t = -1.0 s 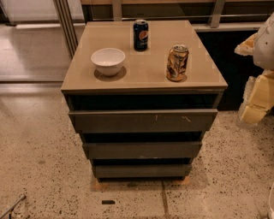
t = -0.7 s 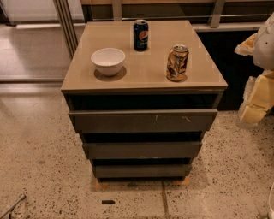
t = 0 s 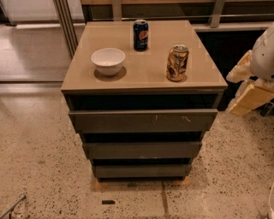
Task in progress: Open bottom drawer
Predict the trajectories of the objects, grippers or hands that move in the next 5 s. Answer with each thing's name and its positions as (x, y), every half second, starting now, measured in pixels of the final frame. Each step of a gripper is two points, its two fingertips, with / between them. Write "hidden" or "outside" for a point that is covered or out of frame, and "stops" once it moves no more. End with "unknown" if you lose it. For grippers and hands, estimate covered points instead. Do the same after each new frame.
robot gripper with yellow fingers: (227, 79)/(229, 112) (209, 118)/(210, 127) (188, 149)/(187, 154) (187, 152)/(187, 157) (182, 162)/(183, 166) (177, 170)/(178, 174) (174, 174)/(175, 178) (171, 178)/(172, 182) (169, 180)/(170, 185) (172, 173)/(171, 191) (175, 167)/(171, 198)

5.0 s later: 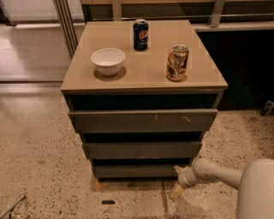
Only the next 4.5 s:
gray drawer: (142, 169) (142, 169) (142, 169) (142, 169) (142, 169) (142, 170) (142, 172) (142, 173) (142, 175) (142, 177)
robot gripper with yellow fingers: (175, 167)/(171, 198) (174, 164)/(170, 197) (171, 161)/(167, 194) (169, 160)/(165, 191) (167, 160)/(164, 191) (168, 162)/(166, 192) (169, 164)/(167, 193) (170, 167)/(169, 197) (171, 171)/(171, 201) (171, 174)/(172, 204)

